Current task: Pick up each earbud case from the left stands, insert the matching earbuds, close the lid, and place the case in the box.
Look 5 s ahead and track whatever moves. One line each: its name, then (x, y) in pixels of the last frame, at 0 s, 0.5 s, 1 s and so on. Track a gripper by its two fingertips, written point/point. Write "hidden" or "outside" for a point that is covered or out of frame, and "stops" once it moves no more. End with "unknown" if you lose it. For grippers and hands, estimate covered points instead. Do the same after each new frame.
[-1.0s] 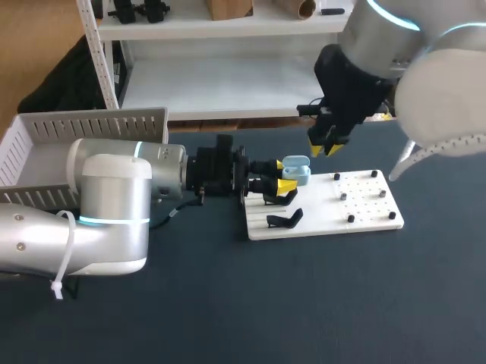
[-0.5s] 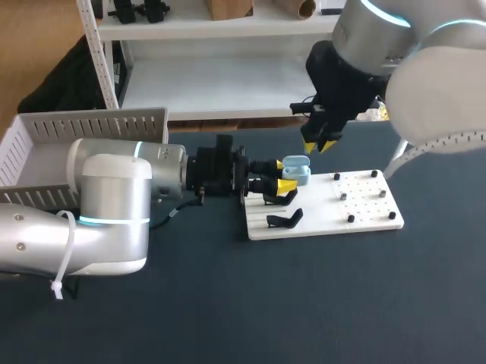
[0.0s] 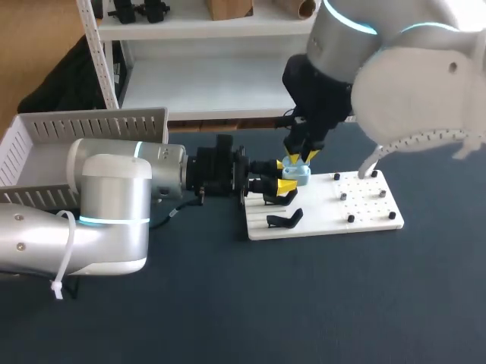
small white earbud: (301, 163) (297, 168) (297, 168) (302, 171) (301, 171) (301, 171) (300, 172) (302, 172) (306, 172) stops
robot's right gripper: (295, 161)/(303, 159) (292, 167)/(300, 165) (292, 166)/(300, 165) (297, 168)/(305, 167) (295, 170)/(303, 169) (296, 168)/(304, 167) (296, 169)/(303, 168) (294, 171)/(302, 170) (283, 158)/(317, 154) (299, 148)/(344, 148) (302, 162)/(347, 163)

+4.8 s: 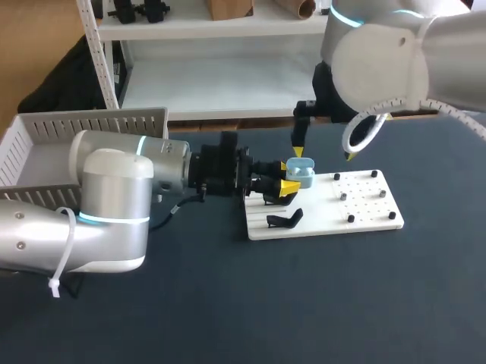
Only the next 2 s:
light blue earbud case: (299, 174) (274, 158) (249, 143) (183, 133) (122, 126)
robot's left gripper: (299, 175)/(299, 184) (299, 176)/(299, 185) (255, 144)/(256, 153) (164, 126)/(169, 133) (112, 128)/(119, 133)
robot's right gripper: (302, 157)/(347, 157) (302, 161)/(348, 161) (321, 139)/(366, 144) stops

